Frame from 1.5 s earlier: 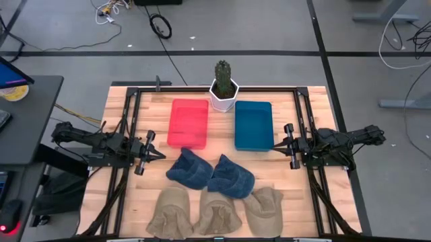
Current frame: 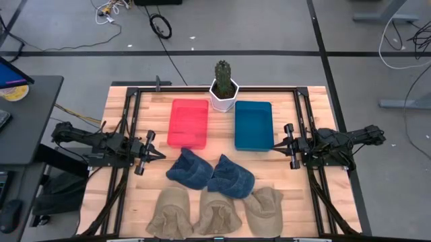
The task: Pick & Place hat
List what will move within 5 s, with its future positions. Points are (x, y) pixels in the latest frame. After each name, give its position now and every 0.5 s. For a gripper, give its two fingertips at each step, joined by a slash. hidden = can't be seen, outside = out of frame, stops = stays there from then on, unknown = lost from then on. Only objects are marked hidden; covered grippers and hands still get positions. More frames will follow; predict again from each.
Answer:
robot's right gripper: (271, 149)/(271, 148) (271, 149)/(271, 148) (271, 149)/(271, 148) (271, 149)/(271, 148) (277, 143)/(277, 142) (320, 121)/(319, 120) (393, 107)/(392, 106) outside outside outside outside

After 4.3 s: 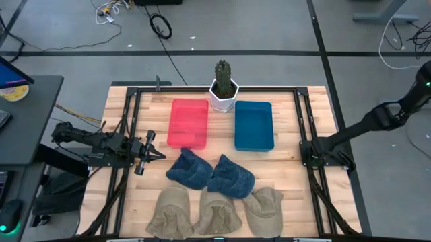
robot's right gripper: outside outside (381, 51)/(378, 49) (306, 127)/(304, 125) (284, 180)/(283, 178) (291, 205)/(290, 203) (279, 210)/(279, 208) (266, 193)/(266, 192) (256, 180)/(256, 179) (243, 176)/(242, 173) (234, 187)/(230, 173)

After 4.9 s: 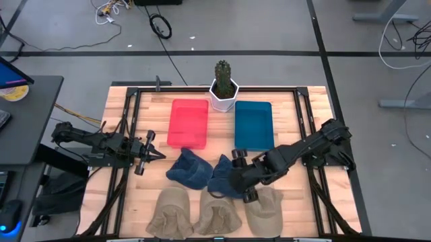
blue denim cap: (231, 179) (231, 179) (230, 176) (232, 173) (236, 163) (247, 137) (253, 124) (253, 125) (254, 127) stops
robot's right gripper: (234, 185)/(231, 172) (236, 189)/(231, 176) (232, 183)/(230, 175) (231, 179)/(231, 179) (234, 167)/(234, 167) (247, 133)/(247, 133) (250, 122)/(250, 122) (249, 129)/(249, 128) (251, 132)/(251, 132) stops

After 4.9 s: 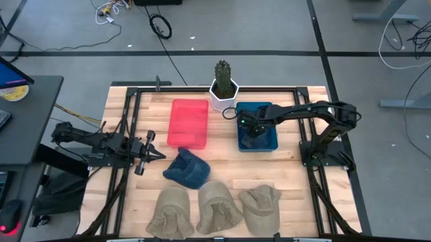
robot's left gripper: (166, 157)/(166, 158) (166, 157)/(166, 158) (166, 157)/(166, 158) (166, 157)/(166, 158) (165, 156)/(165, 157) (164, 155)/(164, 156) (168, 159)/(167, 162) (173, 172)/(166, 183) (172, 169)/(170, 179) (173, 169)/(172, 179) (170, 177)/(170, 178)
robot's right gripper: (250, 134)/(250, 134) (247, 135)/(248, 133) (246, 135)/(249, 130) (245, 130)/(248, 125) (226, 129)/(228, 123) (221, 136)/(221, 129) (222, 139)/(222, 132) stops

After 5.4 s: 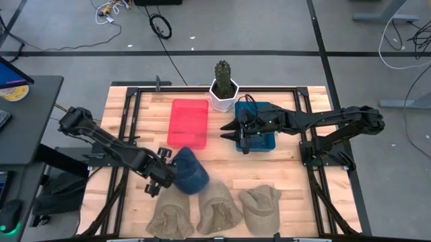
blue denim cap: (187, 173) (186, 177) (192, 170) (199, 169) (200, 170) (201, 169) (203, 166) (206, 161) (223, 147) (243, 135) (252, 130)
robot's left gripper: (167, 174)/(167, 174) (166, 171)/(166, 172) (172, 164)/(172, 165) (180, 159)/(180, 160) (183, 158)/(182, 158) (185, 155)/(185, 155) (186, 154)/(185, 155) (182, 151)/(179, 158) (176, 150)/(173, 160) (174, 146)/(173, 154) (183, 154)/(182, 161)
robot's right gripper: (220, 136)/(220, 129) (224, 151)/(222, 144) (221, 157)/(219, 148) (211, 164)/(209, 156) (205, 171)/(204, 163) (205, 175)/(203, 167) (203, 169)/(203, 168) (206, 168)/(206, 168) (223, 149)/(223, 149) (242, 139)/(242, 139) (251, 132)/(251, 132)

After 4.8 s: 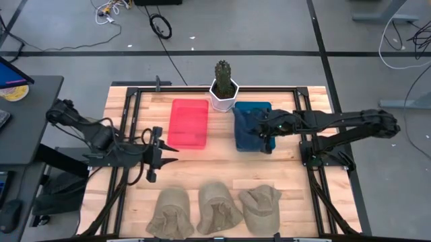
robot's left gripper: (179, 151)/(178, 159) (184, 155)/(184, 161) (185, 155)/(184, 161) (185, 155)/(184, 161) (185, 155)/(184, 161) (185, 155)/(184, 161) (183, 156)/(183, 162) (175, 151)/(174, 158) (168, 152)/(166, 158) stops
robot's right gripper: (249, 133)/(249, 133) (251, 132)/(251, 132) (253, 133)/(253, 133) (255, 132)/(255, 132) (253, 132)/(254, 128) (250, 129)/(253, 122) (244, 133)/(245, 127) (244, 143)/(243, 136) (253, 164)/(248, 156) (261, 177)/(257, 168) (276, 217)/(271, 207)

